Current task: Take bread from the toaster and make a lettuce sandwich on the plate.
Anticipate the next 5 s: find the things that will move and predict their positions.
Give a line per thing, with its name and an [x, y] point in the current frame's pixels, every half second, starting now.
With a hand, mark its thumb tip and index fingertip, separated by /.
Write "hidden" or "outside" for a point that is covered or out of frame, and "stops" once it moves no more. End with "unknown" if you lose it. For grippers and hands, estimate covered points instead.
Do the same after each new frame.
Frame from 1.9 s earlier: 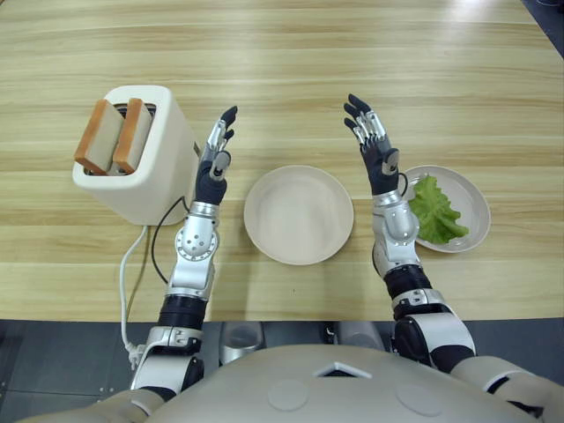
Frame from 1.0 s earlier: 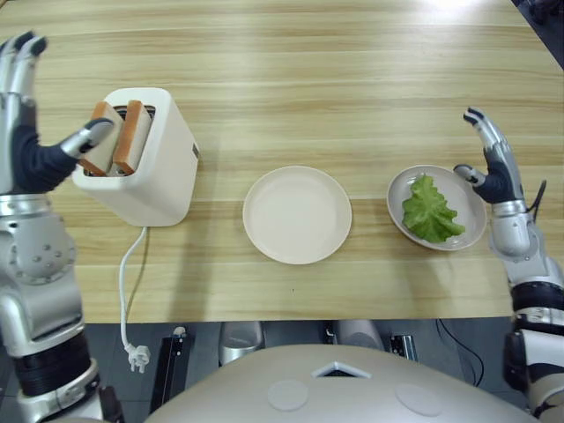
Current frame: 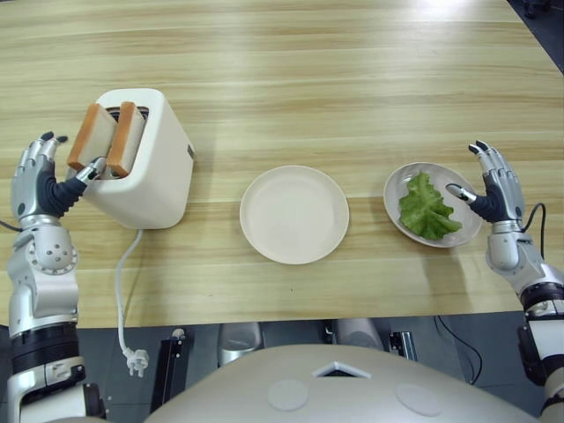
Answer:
bread slice: [95, 143] [101, 139] [150, 156] [209, 177] [268, 198] [284, 201] [289, 199] [293, 197] [293, 201] stops
green lettuce leaf: [427, 209] [427, 209] [430, 207] [433, 204] [436, 201] [414, 189] [386, 175] [358, 160] [342, 161] [327, 162] [285, 188]
glossy grey plate: [434, 205] [434, 205] [439, 202] [445, 197] [451, 193] [449, 192] [445, 192] [441, 191] stops
left robot hand: [103, 160]/[66, 138] [107, 159]/[79, 139] [151, 169]/[131, 148] [205, 182]/[193, 160] [260, 195]/[255, 171] [274, 189]/[270, 167] [278, 179]/[273, 159] [282, 169]/[276, 151] [263, 141]/[240, 99] [244, 114]/[204, 47] [175, 81]/[79, 0]
right robot hand: [447, 187]/[476, 142] [439, 189]/[464, 144] [438, 198]/[457, 153] [438, 208]/[451, 164] [439, 218]/[445, 174] [419, 205]/[422, 168] [395, 186]/[394, 157] [371, 167]/[366, 146] [356, 168]/[350, 147] [342, 169]/[335, 148] [296, 186]/[287, 174]

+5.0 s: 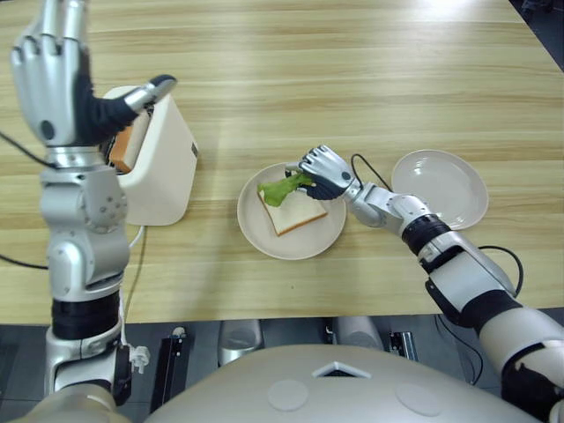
bread slice: [133, 139] [133, 139] [134, 139] [137, 137] [138, 133] [142, 127] [140, 97] [230, 75] [295, 142] [300, 177] [301, 193]
green lettuce leaf: [285, 188] [288, 199] [291, 200] [297, 199] stops
left robot hand: [175, 81]/[79, 0] [137, 162]/[86, 125] [151, 170]/[108, 139] [161, 169]/[120, 136] [147, 152]/[122, 131] [146, 141]/[126, 124] [135, 95]/[110, 74] [210, 70]/[192, 49] [273, 133]/[265, 125] [282, 162]/[274, 155] [286, 174]/[280, 165]
right robot hand: [296, 186]/[287, 174] [302, 206]/[290, 189] [299, 224]/[288, 189] [299, 219]/[281, 177] [303, 216]/[285, 174] [317, 207]/[305, 165] [327, 187]/[320, 137] [356, 162]/[356, 88] [360, 183]/[357, 95] [333, 209]/[321, 129] [315, 232]/[297, 164]

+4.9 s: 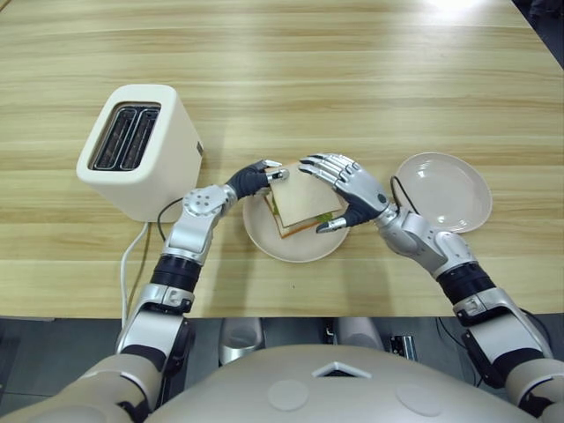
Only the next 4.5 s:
bread slice: [296, 205] [294, 205] [292, 206] [292, 209] [294, 212] [295, 211] [296, 211] [297, 198] [298, 176] [298, 154]
bread slice: [302, 193] [297, 193] [293, 197] [293, 205] [295, 209] [296, 207] [297, 205] [297, 190] [297, 167] [297, 143]
green lettuce leaf: [300, 199] [297, 200] [295, 201] [294, 206] [296, 209] [297, 208] [297, 207] [298, 194] [298, 172] [298, 150]
beige plate: [298, 213] [295, 213] [293, 214] [294, 217] [296, 220] [297, 219] [297, 219] [298, 204] [298, 180] [299, 156]
left robot hand: [287, 174]/[281, 165] [282, 175]/[276, 166] [280, 173]/[271, 167] [270, 145]/[245, 119] [251, 138]/[218, 83] [255, 208]/[239, 172] [259, 278]/[260, 262] [262, 281]/[267, 271] [263, 240]/[266, 225] [264, 198]/[265, 179]
right robot hand: [317, 230]/[300, 160] [307, 239]/[288, 181] [302, 247]/[281, 197] [304, 252]/[283, 206] [309, 261]/[288, 222] [313, 278]/[298, 252] [317, 295]/[307, 283] [320, 280]/[313, 269] [322, 245]/[317, 227] [324, 210]/[321, 184]

